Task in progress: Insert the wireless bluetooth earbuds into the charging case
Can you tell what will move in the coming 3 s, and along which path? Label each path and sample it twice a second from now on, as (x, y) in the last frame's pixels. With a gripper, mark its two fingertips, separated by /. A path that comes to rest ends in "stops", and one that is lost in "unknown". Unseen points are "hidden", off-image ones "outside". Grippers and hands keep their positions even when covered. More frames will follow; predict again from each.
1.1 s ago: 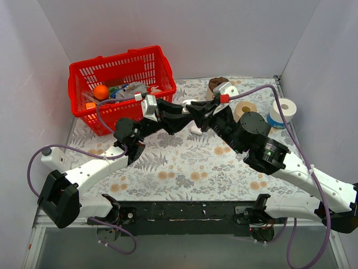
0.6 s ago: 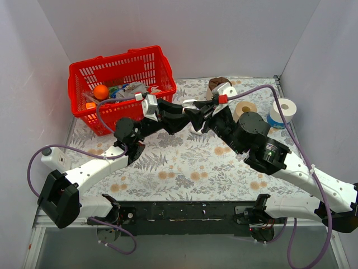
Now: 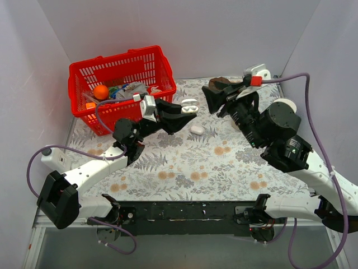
white earbud charging case: (190, 106) (189, 121) (188, 120) (190, 131) (191, 143) hidden (190, 149)
white earbud: (192, 108) (191, 123) hidden hidden hidden hidden hidden
robot's left gripper: (194, 109)/(196, 114) (192, 122)/(193, 129) (192, 119)/(194, 126) (194, 117)/(196, 121) (193, 147)/(196, 147) (190, 151)/(196, 150) (165, 144)/(180, 142)
robot's right gripper: (203, 86)/(214, 81) (192, 86)/(192, 86) (183, 104)/(183, 104) (213, 108)/(213, 108) (217, 125)/(218, 124) (215, 128)/(217, 128) (214, 131)/(218, 130)

